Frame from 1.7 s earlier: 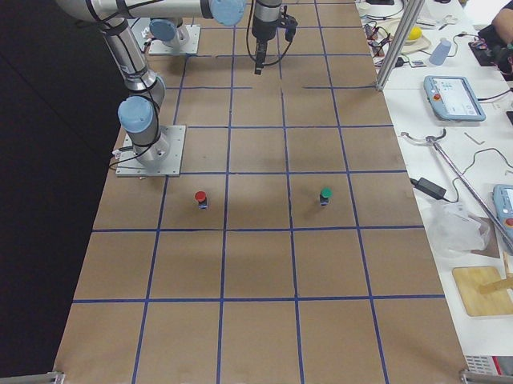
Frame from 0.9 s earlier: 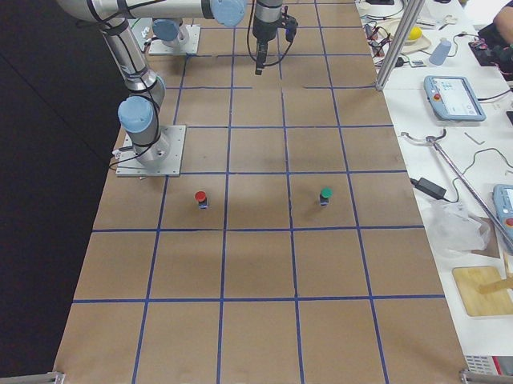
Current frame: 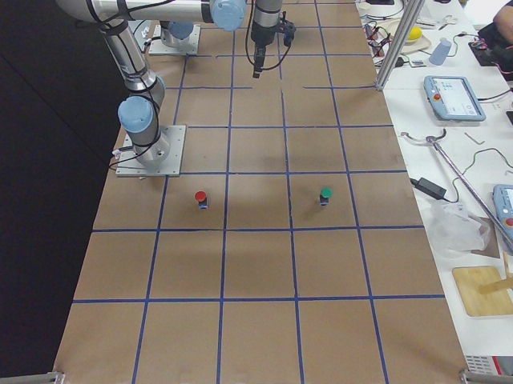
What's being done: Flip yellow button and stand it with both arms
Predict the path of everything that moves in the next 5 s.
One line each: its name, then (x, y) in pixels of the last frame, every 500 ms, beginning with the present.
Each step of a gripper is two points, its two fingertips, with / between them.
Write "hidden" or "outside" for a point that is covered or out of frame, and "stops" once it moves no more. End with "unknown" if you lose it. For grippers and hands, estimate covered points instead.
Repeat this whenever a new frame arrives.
robot's left gripper: outside outside (266, 0)/(258, 7) (266, 4)/(258, 9) (265, 7)/(261, 10) (269, 5)/(265, 7) (267, 11)/(263, 12) (262, 16)/(259, 16) (259, 13)/(258, 8) (257, 1)/outside outside
robot's right gripper: (257, 61)/(256, 77) (257, 62)/(256, 77) (257, 62)/(255, 78) (257, 62)/(255, 78) (257, 62)/(255, 78) (257, 62)/(256, 78) (264, 62)/(262, 78) (273, 56)/(266, 74) (282, 44)/(268, 61) (289, 31)/(269, 45) (289, 16)/(267, 27)

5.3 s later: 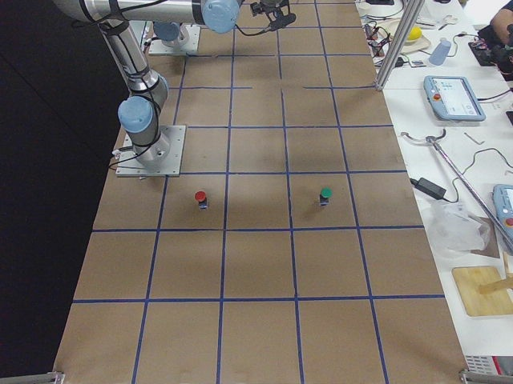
yellow push button: hidden hidden hidden hidden hidden hidden hidden hidden (253, 31) (258, 77) (263, 123)
robot's left gripper: outside outside outside outside outside outside outside outside (269, 1)/outside (275, 6)/(279, 1) outside/(283, 4)
robot's right gripper: (286, 2)/(263, 12) outside outside outside outside outside outside outside/(260, 2) (275, 29)/(264, 34) (267, 81)/(260, 89) (270, 125)/(267, 134)

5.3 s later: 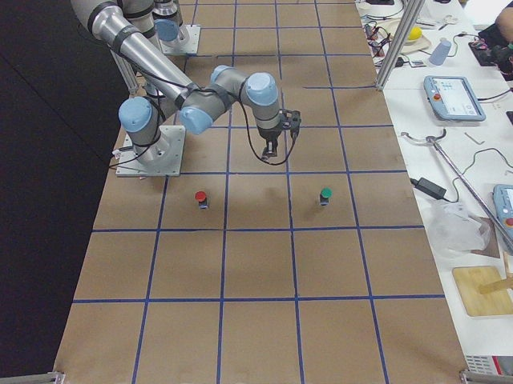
yellow push button: (267, 154) (272, 182) (272, 195) (269, 196) stops
robot's right gripper: (276, 148)/(275, 157) (281, 182)/(282, 191) (277, 190)/(279, 198) (274, 190)/(276, 199) (273, 187)/(275, 195) (272, 187)/(273, 195) (268, 182)/(271, 200) (270, 168)/(270, 190) (275, 132)/(275, 153) (262, 84)/(261, 102) (252, 62)/(252, 78)

